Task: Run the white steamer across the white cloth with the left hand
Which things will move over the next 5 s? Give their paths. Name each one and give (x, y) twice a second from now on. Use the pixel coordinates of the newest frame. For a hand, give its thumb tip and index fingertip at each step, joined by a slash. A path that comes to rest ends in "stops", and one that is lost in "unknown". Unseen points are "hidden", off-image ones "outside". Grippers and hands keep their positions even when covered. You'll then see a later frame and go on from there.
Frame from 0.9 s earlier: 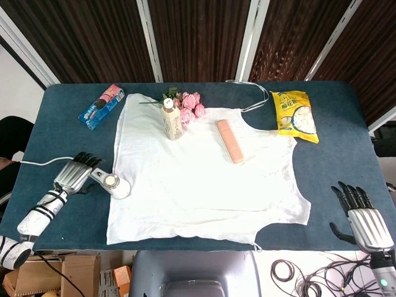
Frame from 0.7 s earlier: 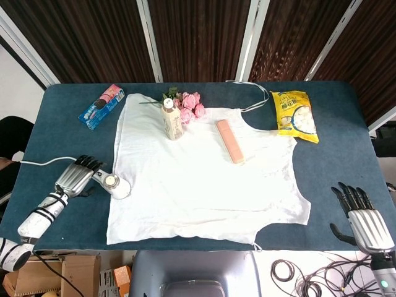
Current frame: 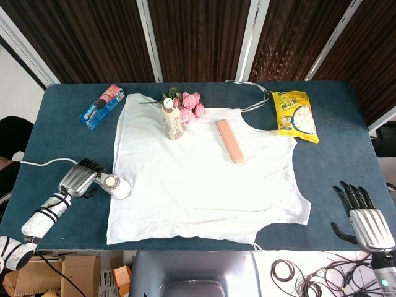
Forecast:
white handheld steamer: (105, 179) (102, 184) (101, 189) (103, 191) (106, 192) (112, 185) (124, 172) (141, 168) (146, 172) (147, 183) (146, 181)
left robot hand: (97, 189)/(106, 171) (97, 191)/(103, 175) (97, 194)/(103, 178) (98, 195)/(104, 181) (102, 196)/(107, 183) (105, 190)/(108, 176) (116, 178)/(117, 164) (136, 174)/(136, 161) (144, 177)/(143, 165) (145, 188)/(145, 176) (145, 186)/(144, 174)

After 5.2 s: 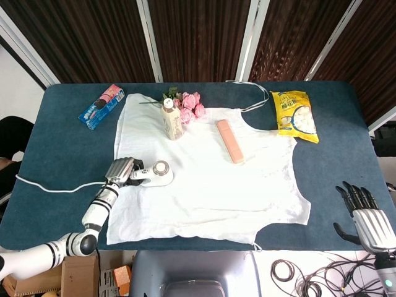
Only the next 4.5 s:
white handheld steamer: (145, 175) (141, 166) (158, 191) (150, 180) (139, 165) (125, 166) (104, 172) (104, 179) stops
left robot hand: (144, 181)/(142, 168) (140, 171)/(139, 160) (155, 196)/(155, 184) (149, 184)/(148, 172) (137, 170)/(136, 158) (122, 172)/(121, 160) (100, 178)/(99, 164) (100, 185)/(98, 163) (101, 189)/(99, 150) (74, 199)/(70, 156)

